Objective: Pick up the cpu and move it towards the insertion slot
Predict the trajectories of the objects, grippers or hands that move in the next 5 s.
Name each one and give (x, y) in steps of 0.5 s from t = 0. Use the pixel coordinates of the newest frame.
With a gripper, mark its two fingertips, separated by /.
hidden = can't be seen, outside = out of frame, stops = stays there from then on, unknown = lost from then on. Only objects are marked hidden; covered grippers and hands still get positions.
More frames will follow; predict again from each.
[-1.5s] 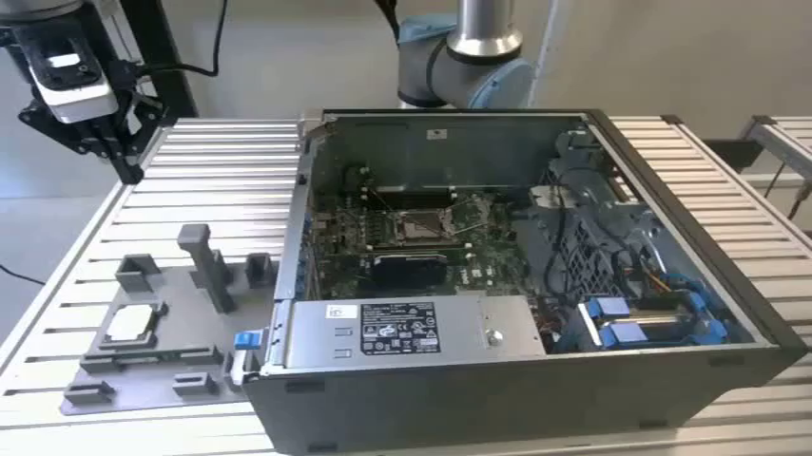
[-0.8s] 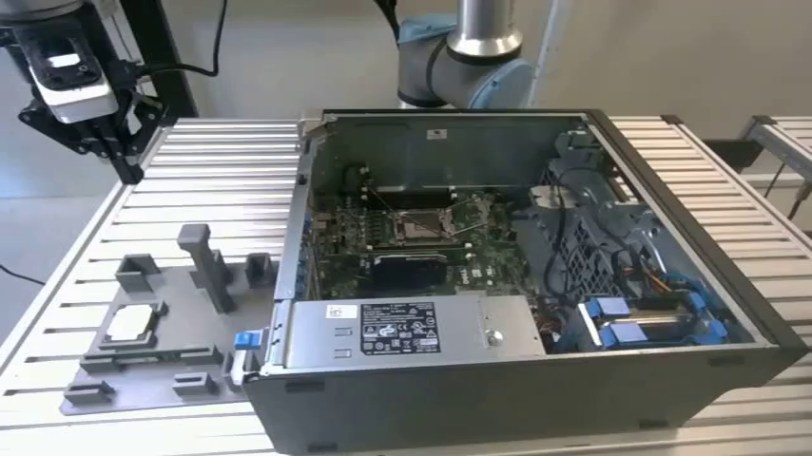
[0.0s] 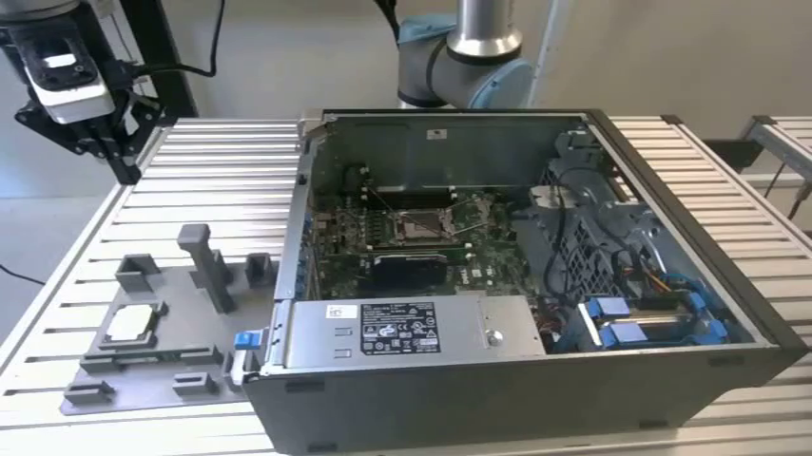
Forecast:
gripper: (129, 173)/(129, 173) (123, 179)/(123, 179) (113, 191)/(113, 191) (103, 199)/(103, 199) (94, 205)/(94, 205) (87, 208)/(87, 208) (85, 209)/(85, 209) (85, 209)/(85, 209) (85, 209)/(85, 209) (126, 199)/(31, 200) (126, 200)/(31, 200)

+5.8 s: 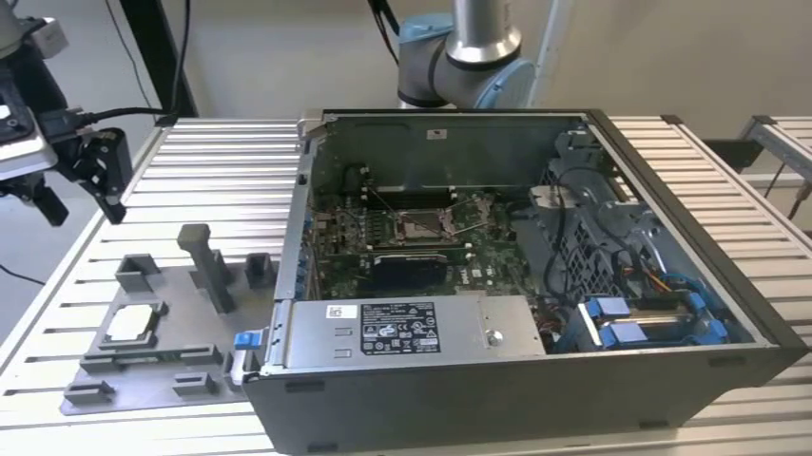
gripper: (129, 206)/(36, 207) (131, 210)/(39, 211) (133, 214)/(42, 215) (135, 217)/(45, 218) (137, 220)/(47, 221) (138, 223)/(49, 224) (140, 226)/(51, 227) (141, 229)/(54, 230) (142, 231)/(55, 233) stops

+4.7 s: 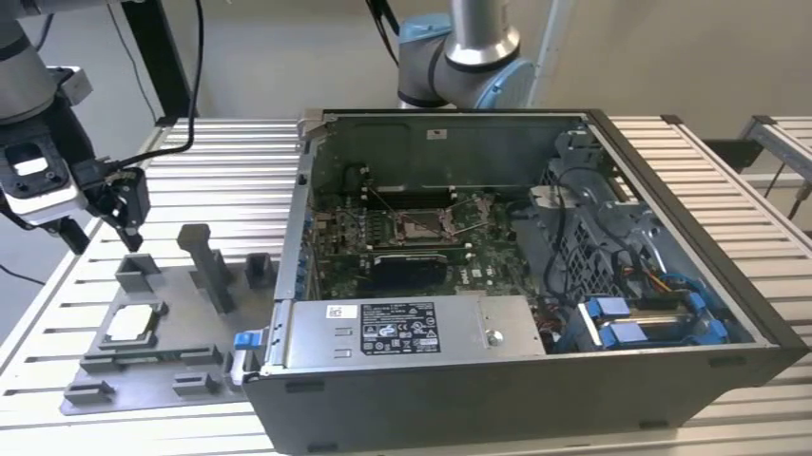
gripper: (144, 234)/(58, 236) (145, 237)/(60, 239) (146, 240)/(62, 241) (148, 242)/(63, 244) (149, 245)/(65, 246) (150, 247)/(67, 248) (151, 248)/(68, 250) (152, 250)/(70, 252) (153, 253)/(71, 255) (154, 257)/(73, 259) (152, 265)/(70, 267)

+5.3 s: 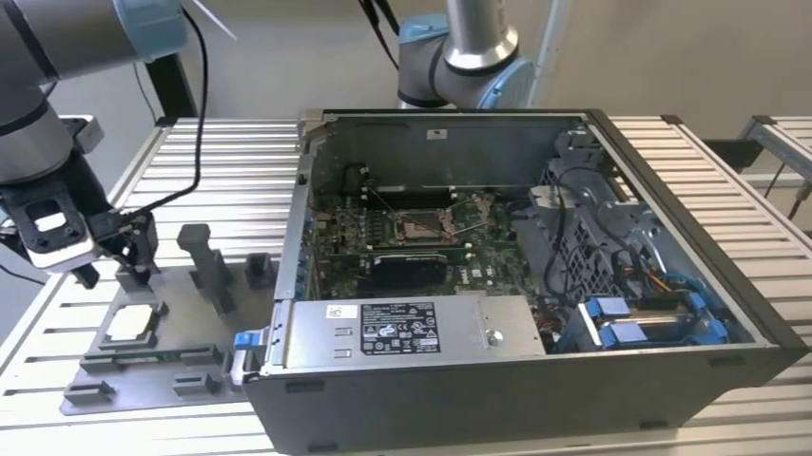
gripper: (150, 269)/(68, 272) (148, 275)/(65, 277) (146, 277)/(64, 280) (146, 278)/(64, 281) (146, 279)/(64, 282) (145, 282)/(63, 285) (146, 289)/(64, 292) (148, 294)/(66, 297) (150, 298)/(70, 302) (153, 301)/(74, 306) (154, 303)/(75, 308)

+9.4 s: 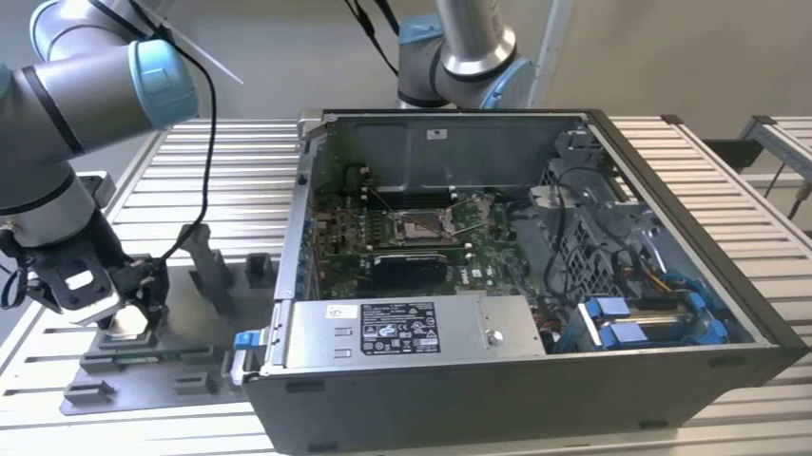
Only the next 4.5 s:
silver square CPU: (129, 322) (129, 322) (128, 322) (128, 322) (124, 317) (120, 312) (117, 307) (113, 302) (110, 298) (106, 296)
gripper: (159, 308)/(81, 314) (125, 316)/(125, 316) (125, 316)/(125, 316) (125, 316)/(125, 316) (122, 312)/(122, 312) (118, 307)/(118, 307) (114, 301)/(114, 301) (112, 298)/(112, 298) (111, 296)/(111, 296) (108, 292)/(108, 292)

